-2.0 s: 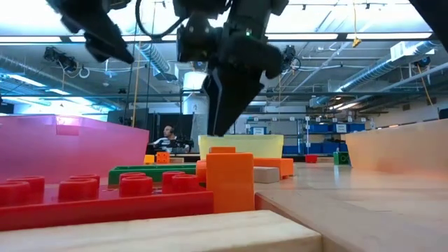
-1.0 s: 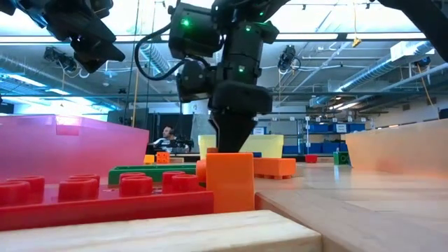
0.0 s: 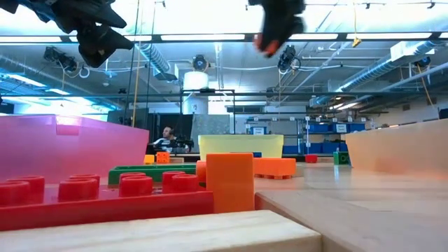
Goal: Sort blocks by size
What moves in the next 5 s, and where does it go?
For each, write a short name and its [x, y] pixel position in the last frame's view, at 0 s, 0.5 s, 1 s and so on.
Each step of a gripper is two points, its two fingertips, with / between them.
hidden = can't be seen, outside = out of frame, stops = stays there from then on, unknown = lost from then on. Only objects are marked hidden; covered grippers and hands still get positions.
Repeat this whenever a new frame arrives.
small orange brick: [267, 45] [360, 70] hidden hidden hidden hidden hidden hidden hidden hidden hidden
robot's left gripper: [131, 44]/[124, 24] [137, 42]/[133, 22] [145, 43]/[145, 27] [150, 54]/[150, 40] [159, 57]/[163, 43] [164, 58]/[171, 44] [137, 85]/[148, 79] [131, 114]/[142, 112] [122, 130]/[122, 131] [115, 149]/[112, 151] [115, 148]/[111, 150]
robot's right gripper: [264, 51]/[269, 57] [374, 94]/[387, 97] [421, 147]/[436, 146] [426, 166]/[444, 164] [430, 165]/[447, 163] [407, 149]/[422, 150] [377, 124]/[393, 130] [369, 121]/[387, 127] [369, 121]/[387, 127] stops

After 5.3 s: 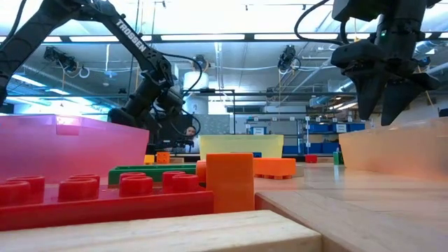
light green brick: hidden hidden hidden hidden [116, 94] [114, 74] hidden hidden hidden hidden hidden
robot's left gripper: [115, 144]/[111, 146] [115, 153]/[110, 156] [112, 155]/[110, 156] [113, 141]/[113, 141] [116, 86]/[117, 86] [105, 81]/[106, 80] [63, 151]/[64, 150] [72, 144]/[75, 141] [120, 104]/[119, 95] [180, 76]/[177, 65] [150, 78]/[147, 69]
robot's right gripper: [364, 121]/[385, 127] [360, 120]/[381, 127] [355, 118]/[376, 126] [355, 118]/[375, 126] [355, 118]/[374, 125] [349, 115]/[365, 123] [344, 109]/[359, 120] [344, 109]/[359, 120] [345, 110]/[358, 120] [326, 93]/[340, 105] [343, 47]/[356, 55]

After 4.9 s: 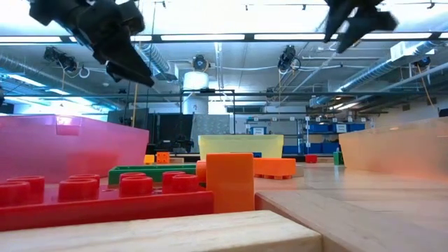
robot's left gripper: [153, 83]/[151, 74] [147, 66]/[144, 58] [147, 66]/[144, 59] [148, 64]/[145, 57] [151, 59]/[149, 50] [154, 55]/[152, 46] [157, 47]/[156, 37] [160, 47]/[159, 35] [168, 59]/[167, 48] [180, 33]/[179, 17] [196, 5]/outside
robot's right gripper: [327, 44]/[340, 54] [425, 54]/outside outside outside outside outside outside [369, 98]/[377, 102] [308, 77]/[314, 78] outside/[224, 2] outside

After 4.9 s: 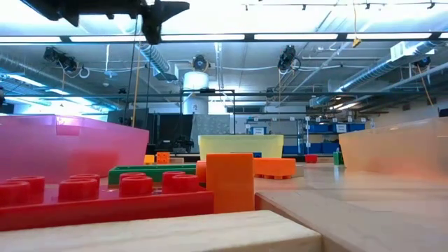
red brick: hidden hidden hidden hidden [181, 23] [129, 65] [106, 120] hidden hidden hidden hidden
robot's left gripper: [190, 4]/outside outside outside outside [224, 18]/[224, 7] [135, 81]/[135, 75] [105, 139]/[104, 138] [103, 150]/[101, 148] [113, 135]/[112, 130] [124, 95]/[124, 87] [127, 87]/[125, 80]
robot's right gripper: outside outside outside outside outside/[229, 12] [245, 15]/[254, 33] [244, 8]/[254, 27] [244, 6]/[255, 25] [245, 6]/[255, 24] [272, 35]/[287, 48] [350, 40]/[373, 49]

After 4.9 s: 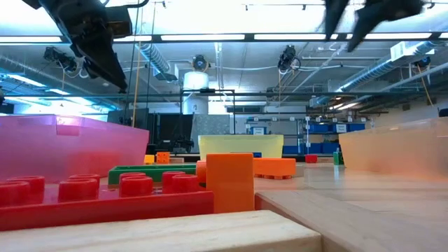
robot's left gripper: [126, 87]/[124, 79] [133, 83]/[131, 76] [134, 82]/[132, 75] [142, 75]/[142, 66] [153, 64]/[154, 52] [154, 63]/[156, 50] [154, 63]/[155, 50] [153, 62]/[154, 48] [150, 60]/[149, 47] [147, 45]/[143, 33] [147, 46]/[143, 34]
robot's right gripper: [330, 43]/[351, 53] outside outside outside outside outside outside outside outside outside outside

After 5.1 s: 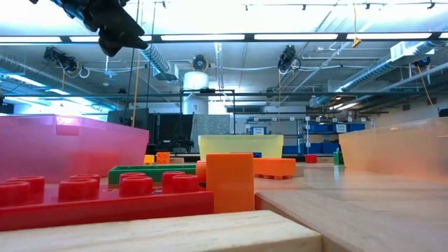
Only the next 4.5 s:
long wooden block: hidden hidden hidden [311, 46] [247, 50] [236, 67] [236, 86] hidden hidden hidden
robot's left gripper: [147, 46]/[144, 34] [146, 46]/[144, 33] [149, 42]/[147, 29] [150, 42]/[147, 29] [153, 43]/[153, 33] [155, 43]/[156, 36] [148, 35]/[156, 32] [147, 38]/[155, 36] stops
robot's right gripper: outside outside outside outside [236, 51]/[248, 59] [217, 63]/[225, 67] [230, 109]/[237, 112] [243, 147]/[251, 147] [240, 138]/[250, 139] [246, 101]/[255, 105]

